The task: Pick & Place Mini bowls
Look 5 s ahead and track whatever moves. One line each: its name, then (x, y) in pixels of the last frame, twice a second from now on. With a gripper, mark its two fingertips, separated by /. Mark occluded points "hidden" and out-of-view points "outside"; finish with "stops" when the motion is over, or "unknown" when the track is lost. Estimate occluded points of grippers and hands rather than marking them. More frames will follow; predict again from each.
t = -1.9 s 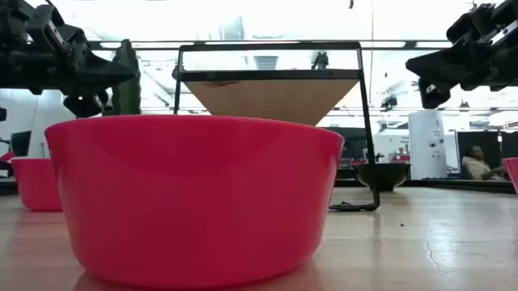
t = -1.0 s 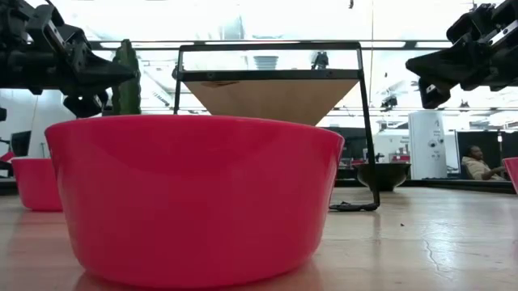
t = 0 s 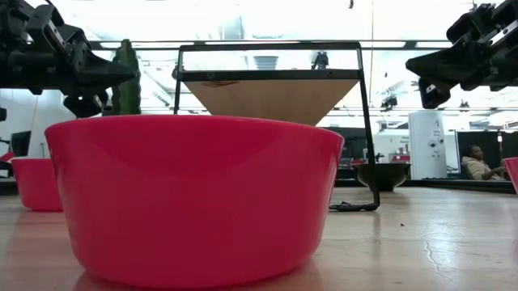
dark mini bowl: (382, 177) (382, 177) (382, 177) (382, 177) (382, 177) (382, 177) (378, 169) (374, 161) (363, 146) (324, 99) (292, 62)
robot's right gripper: (408, 64)/(408, 64) (407, 62)/(407, 62) (396, 58)/(396, 59) (395, 99)/(395, 99) (403, 120)/(416, 128) (402, 146)/(417, 152) (398, 169)/(411, 173) (401, 176)/(403, 177) (385, 145)/(385, 145) (350, 82)/(350, 83) (296, 82)/(297, 82)

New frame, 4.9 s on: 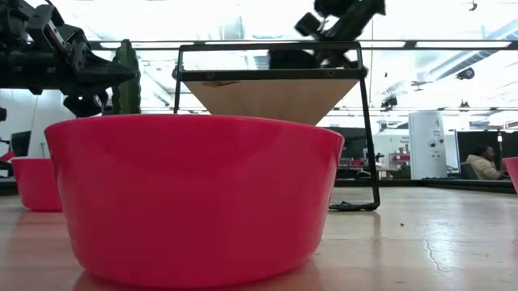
robot's right gripper: (305, 80)/(305, 80) (287, 99)/(288, 99) (284, 110)/(284, 111) (282, 110)/(284, 111) (277, 99)/(288, 106) (290, 66)/(299, 75) (341, 17)/(337, 32) (444, 37)/(424, 55) outside outside outside

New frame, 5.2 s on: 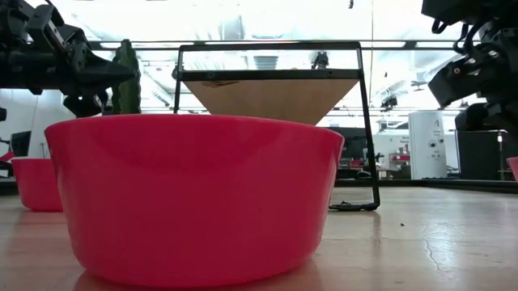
pink plastic bowl: (516, 173) (516, 145) (439, 102) (360, 58) (295, 25) (285, 39) (274, 53) (266, 64) stops
robot's left gripper: (128, 76)/(128, 76) (128, 76)/(128, 76) (128, 76)/(128, 76) (128, 76)/(128, 76) (128, 76)/(128, 76) (128, 76)/(128, 76) (128, 76)/(128, 76) (128, 76)/(128, 76) (129, 76)/(129, 76) (132, 82)/(132, 79) (132, 77)/(133, 62)
robot's right gripper: outside outside (486, 28)/(486, 29) (348, 6)/(348, 6) (309, 48)/(309, 48) (296, 74)/(296, 74) (290, 81)/(290, 81) (289, 78)/(290, 78) (283, 65)/(292, 73) (271, 39)/(280, 51) (262, 20)/(269, 32)

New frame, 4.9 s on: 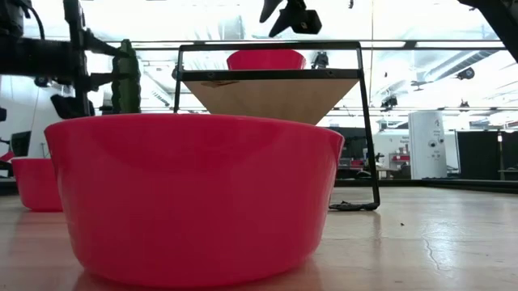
dark dotted mini bowl: hidden hidden hidden hidden hidden hidden hidden hidden hidden (173, 126) (188, 78)
robot's left gripper: (132, 75)/(133, 60) (128, 90)/(136, 78) (121, 103)/(133, 96) (114, 134)/(128, 131) (109, 151)/(123, 150) (113, 168)/(126, 168) (126, 178)/(133, 178) (139, 162)/(140, 162) (145, 148)/(145, 148) (151, 125)/(151, 125) (162, 82)/(162, 82)
robot's right gripper: (264, 22)/(271, 35) (257, 6)/(263, 19) outside/(258, 7) outside outside outside outside outside outside outside/(261, 0) (245, 10)/(257, 26)

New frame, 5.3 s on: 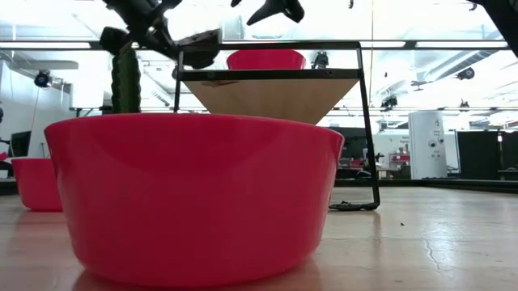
dark dotted mini bowl: (197, 49) (224, 37) (233, 38) (242, 38) (249, 39) hidden hidden hidden hidden hidden hidden
robot's left gripper: (177, 54)/(177, 54) (204, 40)/(204, 40) (205, 31)/(205, 31) (209, 24)/(219, 15) (208, 10)/outside (209, 5)/outside (202, 13)/outside (202, 12)/outside (197, 16)/outside (197, 16)/outside (158, 30)/(167, 9)
robot's right gripper: (234, 7)/(248, 23) (236, 20)/(249, 33) (241, 27)/(246, 32) (247, 35)/(247, 35) (275, 53)/(275, 54) (288, 81)/(288, 81) (283, 98)/(283, 98) (282, 99)/(285, 101) (278, 95)/(287, 101) (277, 87)/(286, 94) (277, 67)/(285, 74)

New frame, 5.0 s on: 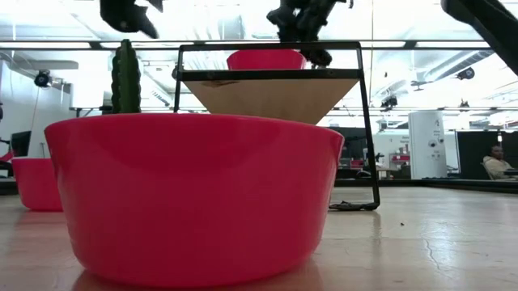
floral patterned mini bowl: hidden hidden hidden hidden hidden hidden (131, 0) (155, 6) (181, 9) (194, 5) (197, 4)
robot's left gripper: (158, 30)/(167, 9) (23, 38)/(15, 5) outside outside outside outside outside outside outside outside outside
robot's right gripper: (277, 67)/(285, 74) (264, 10)/(269, 20) outside/(263, 6) outside/(260, 1) outside outside outside outside outside outside/(228, 0) outside/(229, 5)

